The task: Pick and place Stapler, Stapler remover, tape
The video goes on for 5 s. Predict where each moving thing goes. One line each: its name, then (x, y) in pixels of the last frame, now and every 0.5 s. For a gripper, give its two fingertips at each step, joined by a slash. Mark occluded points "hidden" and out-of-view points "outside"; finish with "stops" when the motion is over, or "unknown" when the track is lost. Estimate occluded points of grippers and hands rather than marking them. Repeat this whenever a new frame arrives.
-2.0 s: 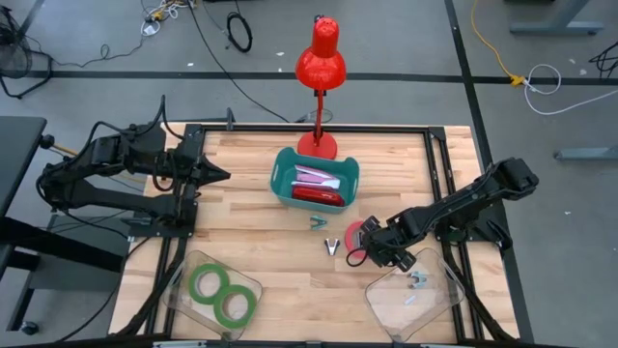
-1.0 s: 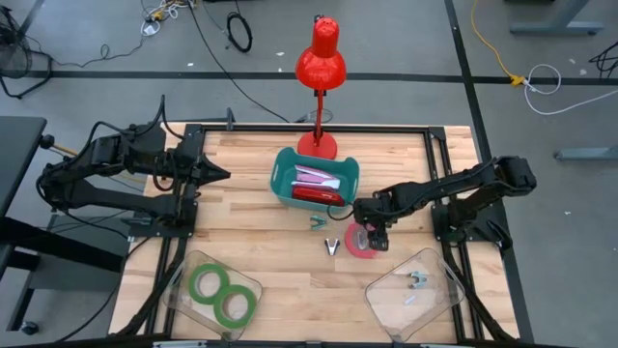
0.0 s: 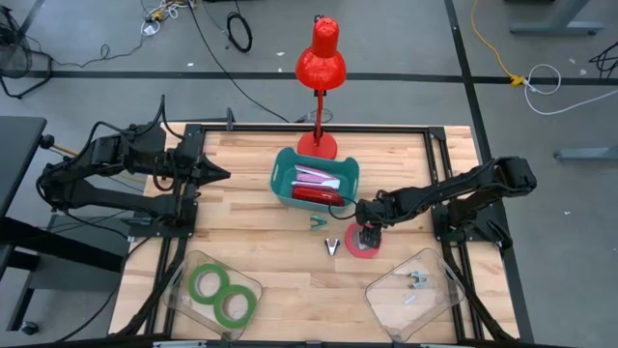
pink tape roll: (362, 240) (363, 240) (363, 239) (362, 237) (355, 233) (336, 229) (322, 210) (315, 182) (313, 170) (311, 166) (310, 162)
robot's left gripper: (231, 175)/(231, 176) (231, 175)/(231, 176) (231, 175)/(231, 175) (231, 175)/(231, 175) (231, 175)/(231, 176) (231, 175)/(231, 175) (234, 169)/(234, 169) (247, 158)/(247, 158) (278, 163)/(276, 174) (294, 162)/(285, 184) (305, 164)/(294, 188)
robot's right gripper: (364, 230)/(369, 216) (367, 231)/(371, 218) (367, 227)/(369, 223) (364, 226)/(366, 222) (360, 221)/(362, 218) (342, 220)/(343, 216) (321, 196)/(322, 192) (319, 163)/(321, 158) (320, 150)/(322, 146) (320, 147)/(322, 143) (319, 139)/(321, 135)

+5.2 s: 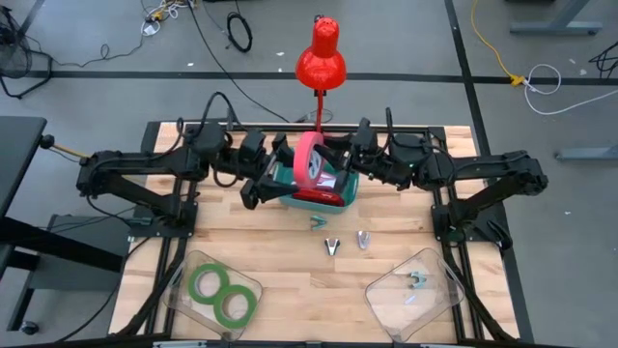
pink tape roll: (309, 160) (308, 161) (308, 162) (308, 162) (307, 162) (307, 162) (300, 165) (287, 169) (270, 168) (265, 176) (257, 210)
robot's left gripper: (311, 166)/(300, 190) (313, 169)/(300, 193) (310, 173)/(303, 187) (309, 176)/(305, 184) (309, 176)/(305, 184) (309, 176)/(305, 184) (307, 183)/(302, 190) (289, 183)/(286, 190) (271, 182)/(268, 189) (267, 191)/(264, 197) (255, 230)/(250, 237)
robot's right gripper: (315, 143)/(317, 139) (314, 144)/(316, 140) (314, 145)/(316, 141) (313, 146)/(316, 142) (313, 147)/(317, 139) (312, 150)/(318, 137) (317, 152)/(323, 137) (322, 170)/(325, 155) (323, 183)/(324, 168) (324, 182)/(324, 173) (324, 180)/(324, 176)

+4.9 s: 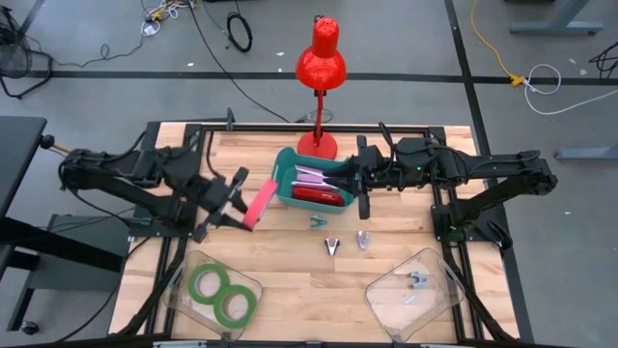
pink tape roll: (260, 204) (248, 232) (238, 257) (219, 282) (207, 290) (201, 288) (204, 284) (205, 287) (206, 295) stops
robot's left gripper: (258, 222)/(254, 229) (243, 250)/(237, 256) (231, 273)/(225, 279) (210, 297)/(204, 302) (189, 308)/(183, 313) (187, 300)/(181, 306) (191, 296)/(185, 301) (193, 297)/(186, 305) (199, 291)/(186, 308) (194, 274)/(182, 290) (212, 251)/(205, 269)
robot's right gripper: (324, 180)/(324, 175) (326, 182)/(326, 181) (326, 187)/(326, 187) (326, 185)/(326, 185) (326, 185)/(326, 185) (326, 185)/(326, 185) (326, 185)/(326, 185) (326, 185)/(326, 185) (326, 185)/(326, 185) (327, 186)/(327, 186) (329, 189)/(329, 189)

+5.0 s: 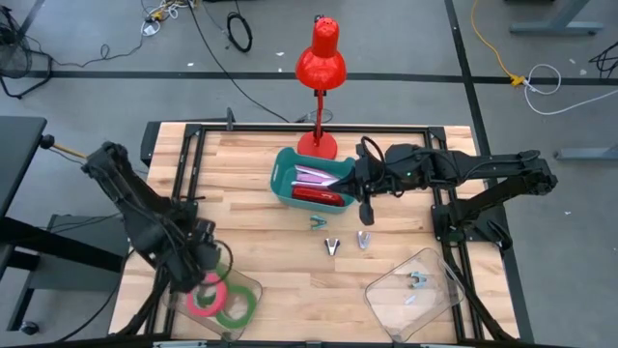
robot's left gripper: (212, 251)/(205, 269) (235, 228)/(233, 247) (246, 216)/(245, 236) (247, 212)/(247, 231) (247, 212)/(247, 231) (247, 210)/(248, 229) (248, 208)/(248, 228) stops
robot's right gripper: (329, 189)/(329, 189) (332, 191)/(332, 191) (341, 205)/(341, 205) (353, 216)/(353, 216) (365, 221)/(365, 221) (369, 221)/(369, 221) (371, 233)/(369, 229) (373, 234)/(365, 226) (369, 231)/(358, 225) (366, 239)/(354, 234) (365, 241)/(353, 238)

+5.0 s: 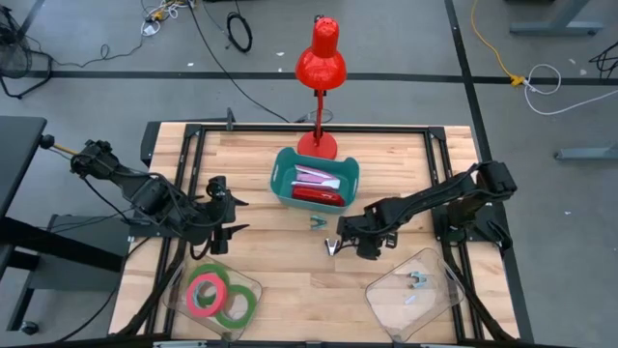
lavender staple remover: hidden hidden hidden hidden hidden hidden hidden (346, 237) (362, 256) (385, 287) (399, 298)
robot's right gripper: (365, 241)/(353, 238) (362, 236)/(353, 233) (362, 237)/(353, 235) (361, 238)/(353, 236) (360, 237)/(356, 236) (361, 237)/(360, 237) (357, 236)/(357, 236) (347, 233)/(347, 233) (361, 252)/(361, 252) (386, 285)/(386, 285) (401, 293)/(401, 293)

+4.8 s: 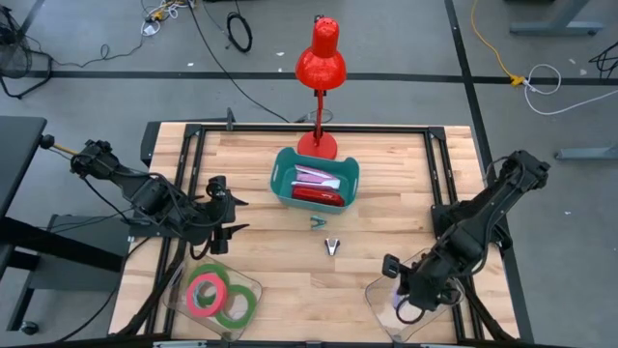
lavender staple remover: (399, 299) (399, 297) (392, 293) (387, 290) stops
robot's right gripper: (400, 294)/(400, 293) (403, 294)/(402, 294) (405, 295)/(400, 292) (379, 277)/(372, 266) (367, 254)/(359, 244) (354, 243)/(346, 235) (348, 242)/(339, 235) (344, 248)/(337, 243) stops

